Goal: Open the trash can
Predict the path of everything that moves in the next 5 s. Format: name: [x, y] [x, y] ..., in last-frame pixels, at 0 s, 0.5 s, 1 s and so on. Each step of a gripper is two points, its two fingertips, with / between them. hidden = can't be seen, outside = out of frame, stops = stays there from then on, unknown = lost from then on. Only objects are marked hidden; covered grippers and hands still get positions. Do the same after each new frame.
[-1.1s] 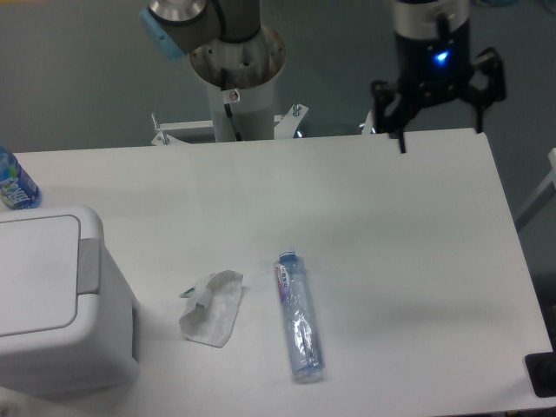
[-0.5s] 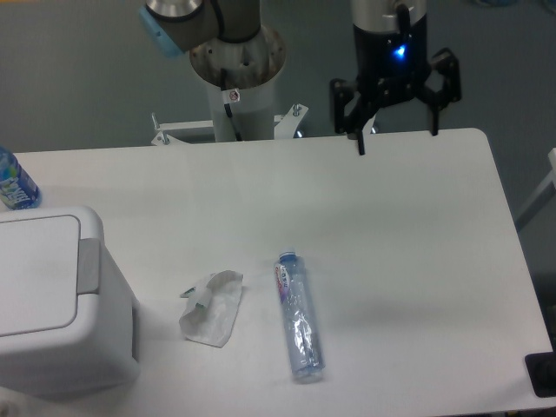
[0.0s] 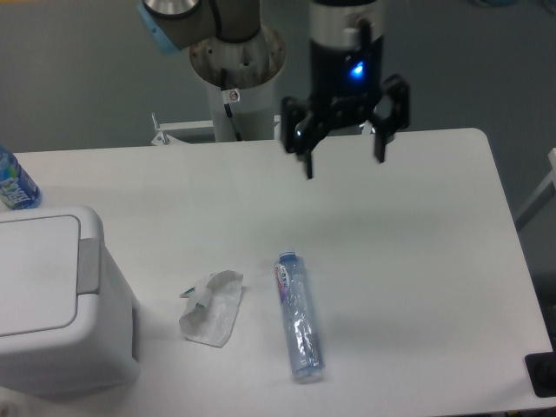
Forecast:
white trash can lid: [36, 275] [36, 275] [36, 275] [36, 275] [36, 275] [36, 275] [36, 275] [36, 275] [31, 270] [10, 255] hidden
gripper: [376, 159]/[310, 172] [304, 234]/[238, 251] [217, 258]/[147, 272] [181, 257]/[109, 269] [173, 259]/[101, 270] [168, 264]/[97, 274] [164, 266]/[94, 276] [163, 266]/[93, 275] [164, 269]/[94, 279] [170, 268]/[98, 278] [248, 255]/[174, 272]

